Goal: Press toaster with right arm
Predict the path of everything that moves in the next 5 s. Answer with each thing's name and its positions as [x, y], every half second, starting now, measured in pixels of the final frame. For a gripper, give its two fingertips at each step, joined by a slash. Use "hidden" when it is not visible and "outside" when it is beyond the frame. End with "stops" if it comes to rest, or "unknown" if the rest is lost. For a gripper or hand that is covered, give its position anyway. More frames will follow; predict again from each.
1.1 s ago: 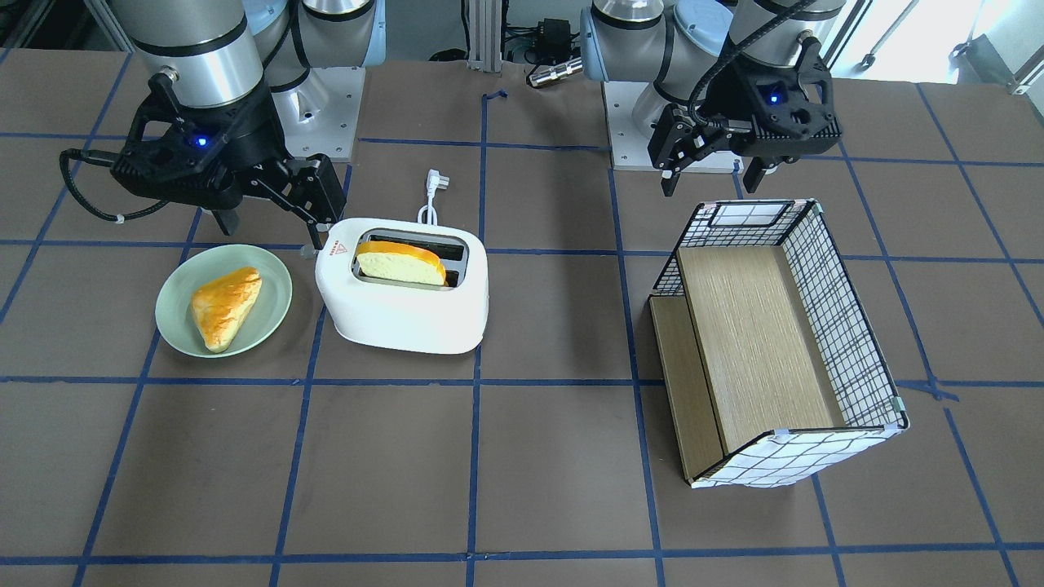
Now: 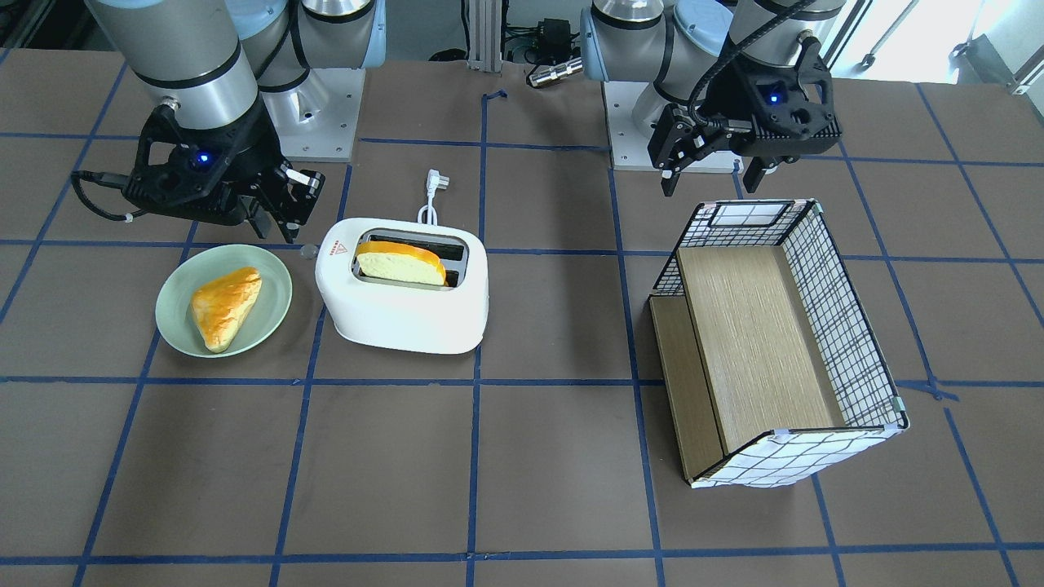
robot's right gripper: [285, 232]/[270, 229] [269, 220]/[269, 220] [288, 229]/[288, 230] [309, 237]/[309, 237] [305, 242]/[305, 242] [306, 247]/[306, 247] [312, 258]/[312, 258] [312, 267]/[312, 267] [311, 270]/[311, 270] stops

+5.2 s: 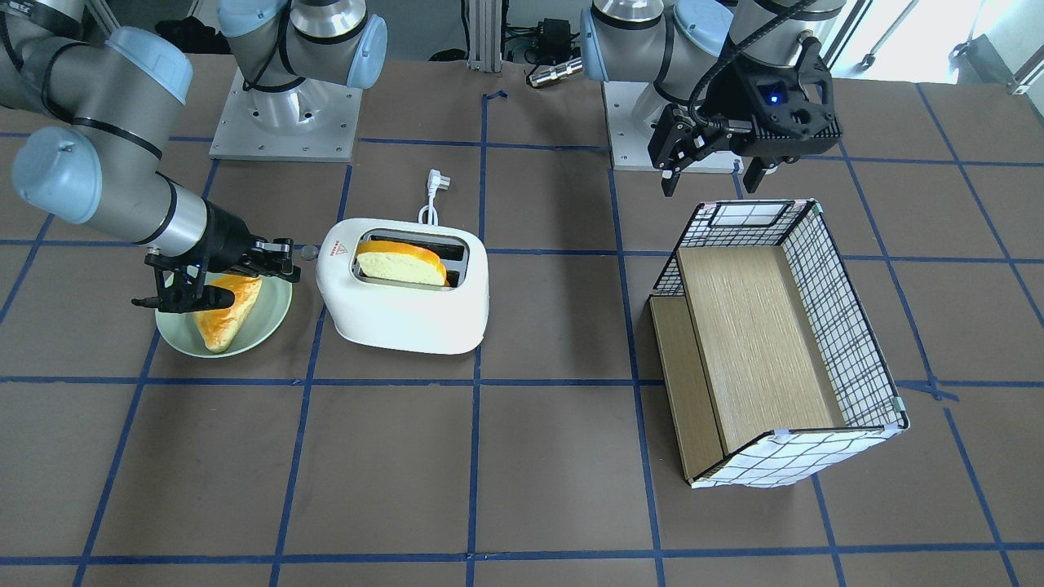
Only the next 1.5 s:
robot's right gripper: [296, 275]/[296, 275] [247, 265]/[247, 265] [222, 234]/[221, 234] [277, 255]/[227, 249]

